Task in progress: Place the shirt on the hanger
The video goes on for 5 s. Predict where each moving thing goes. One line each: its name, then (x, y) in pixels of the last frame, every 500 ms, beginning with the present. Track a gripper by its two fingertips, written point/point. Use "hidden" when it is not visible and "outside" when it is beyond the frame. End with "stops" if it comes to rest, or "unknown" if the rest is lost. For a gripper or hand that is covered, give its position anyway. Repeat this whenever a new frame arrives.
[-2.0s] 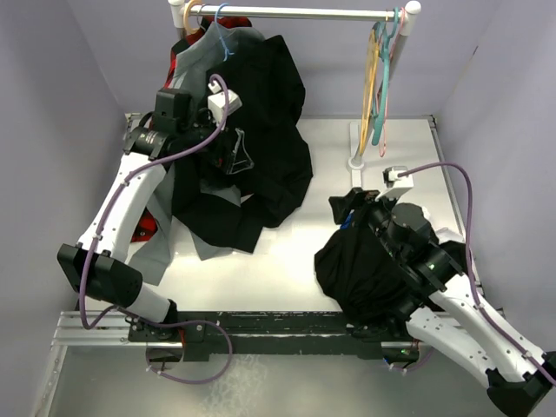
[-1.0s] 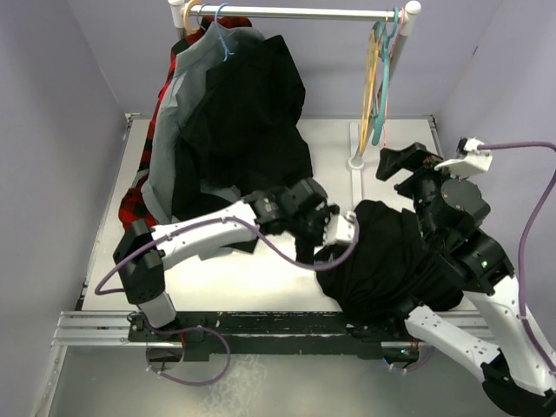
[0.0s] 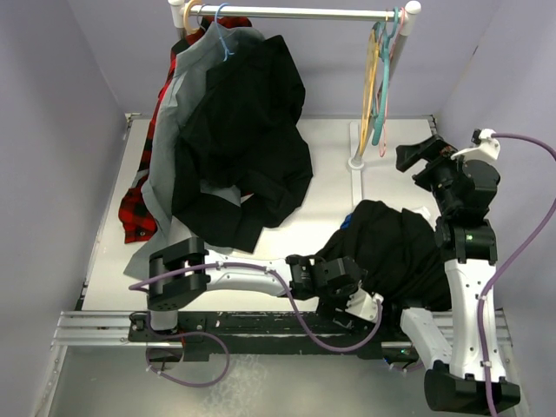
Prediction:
black shirt: (384, 262) (384, 258) (347, 238) (302, 215) (294, 207) stops
robot's left gripper: (350, 280)/(339, 311) (344, 282)/(344, 282) (303, 176)/(303, 176) (270, 137)/(270, 137) (258, 119)/(258, 119) (276, 132)/(276, 132) (273, 114)/(281, 141) (247, 100)/(262, 132) (234, 167)/(243, 198) (251, 175)/(255, 209) (262, 210)/(259, 242)
robot's right gripper: (401, 147)/(428, 162) (404, 147)/(432, 162) (382, 173)/(409, 180) (352, 189)/(376, 181) (308, 213)/(335, 195) (291, 250)/(305, 221) (310, 279)/(311, 248) (311, 272)/(312, 243) (305, 254)/(306, 249) (312, 208)/(312, 208) (316, 249)/(320, 226)

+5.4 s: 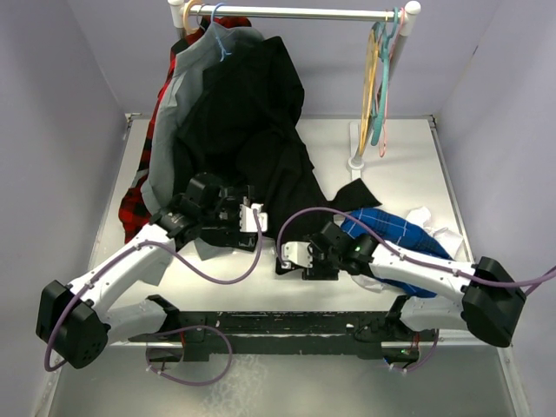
black shirt: (294, 208) (294, 207) (294, 202) (292, 197) (291, 196) (289, 195) (289, 192) (290, 177) (291, 147) (282, 148) (276, 207)
robot's left gripper: (255, 200)/(255, 233) (254, 203)/(254, 236) (264, 192)/(263, 225) (279, 208)/(274, 241) (281, 209)/(277, 241) (262, 222)/(254, 250) (263, 203)/(263, 203) (239, 129)/(239, 129) (217, 90)/(217, 90) (197, 97)/(197, 97) (226, 158)/(226, 158)
robot's right gripper: (320, 271)/(320, 249) (314, 253)/(314, 253) (312, 219)/(312, 219) (320, 192)/(320, 192) (320, 187)/(321, 187) (323, 184)/(324, 184) (326, 186)/(326, 185) (342, 139)/(342, 139) (373, 70)/(373, 70) (408, 54)/(408, 53) (333, 134)/(333, 133)

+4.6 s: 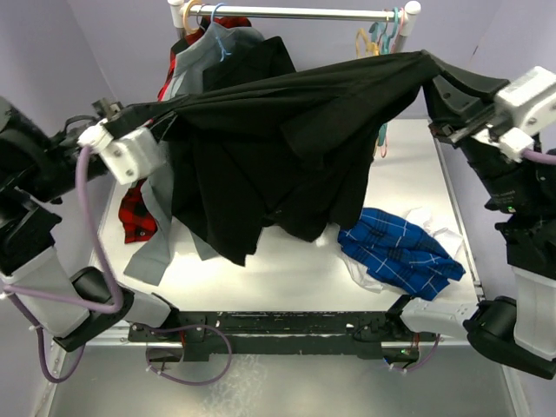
black shirt: (280, 149) (275, 221) (272, 250) (271, 242) stops
robot's left gripper: (189, 97)/(189, 97) (233, 180)/(233, 180) (221, 201)/(221, 201) (222, 186)/(222, 186) (234, 157)/(249, 187) (251, 189)/(271, 210) (250, 170)/(274, 188) stops
robot's right gripper: (421, 48)/(422, 48) (313, 175)/(313, 175) (307, 223)/(307, 222) (305, 186)/(305, 186) (309, 184)/(309, 184) (294, 183)/(321, 177) (301, 135)/(329, 121) (354, 67)/(380, 61) (363, 90)/(390, 87) (371, 94)/(401, 92) (373, 99)/(397, 97)

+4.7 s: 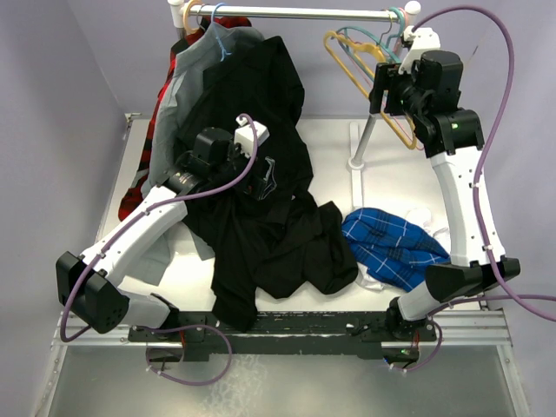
yellow hanger: (374, 82) (368, 80) (367, 77) (376, 82) (375, 118) (367, 189) (367, 214) (358, 229) (342, 233) (329, 226) (318, 224)
robot's left gripper: (250, 168)/(275, 185) (251, 170)/(275, 187) (253, 171)/(276, 188) (250, 173)/(273, 192) (252, 180)/(278, 199) (262, 204)/(285, 222) (279, 206)/(294, 221) (280, 206)/(280, 206) (274, 189)/(274, 189) (272, 191)/(272, 191) (268, 184)/(268, 184)
robot's right gripper: (372, 95)/(401, 92) (379, 95)/(390, 94) (376, 92)/(377, 92) (387, 79)/(388, 79) (391, 124)/(391, 124) (381, 202)/(381, 202) (382, 216)/(382, 216) (373, 235)/(373, 235) (356, 237)/(357, 237) (342, 227)/(342, 227) (332, 230)/(332, 230)

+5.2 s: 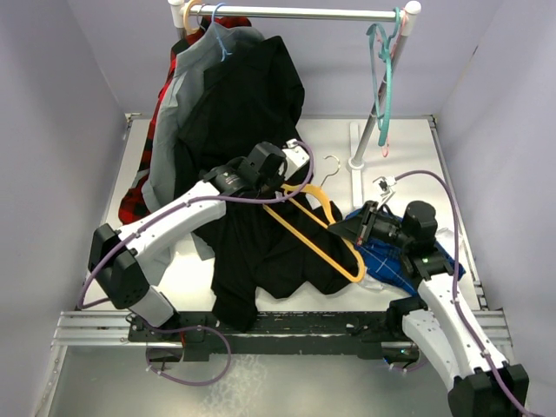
yellow hanger: (314, 224) (312, 231) (307, 223) (300, 213) (290, 208) (286, 204) (283, 203) stops
robot's left gripper: (266, 184)/(266, 184) (256, 169)/(256, 169) (265, 180)/(265, 180) (267, 190)/(267, 190) (268, 187)/(268, 187) (271, 195)/(271, 195) (270, 183)/(282, 215) (273, 158)/(268, 191) (275, 163)/(267, 189) (267, 170)/(260, 194) (266, 186)/(266, 186)
robot's right gripper: (328, 227)/(328, 227) (328, 238)/(328, 238) (323, 229)/(323, 229) (315, 216)/(315, 216) (303, 212)/(303, 211) (298, 207)/(298, 207) (293, 206)/(293, 206) stops

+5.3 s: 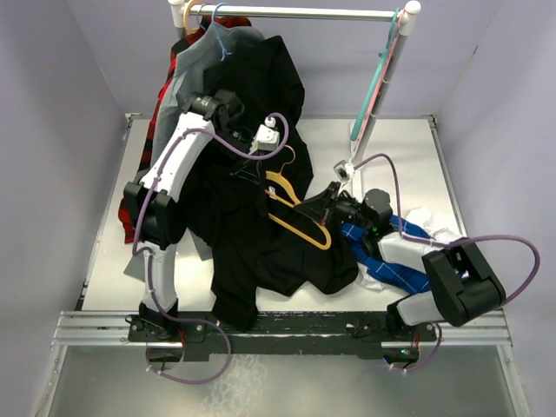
black shirt: (269, 237) (266, 233) (262, 228) (260, 227) (260, 227) (260, 227) (260, 230) (259, 231) (259, 229) (258, 224) (257, 221)
yellow hanger: (281, 201) (280, 181) (280, 165) (280, 161) (280, 161) (278, 160) (270, 164) (258, 171) (256, 169) (256, 163) (256, 160)
robot's left gripper: (265, 182)/(265, 183) (264, 171)/(264, 173) (256, 155)/(256, 157) (256, 155)/(256, 157) (256, 155)/(256, 157) (256, 155)/(256, 157) (249, 160)/(249, 162) (235, 170)/(235, 171) (229, 159)/(229, 161) (227, 165)/(226, 166) (230, 149)/(230, 151)
robot's right gripper: (294, 206)/(294, 206) (316, 202)/(330, 183) (338, 233)/(348, 216) (329, 209)/(334, 203) (314, 205)/(317, 198) (314, 200)/(315, 198) (321, 197)/(321, 197) (331, 186)/(331, 186) (332, 182)/(332, 182) (342, 169)/(342, 169) (335, 176)/(335, 176)

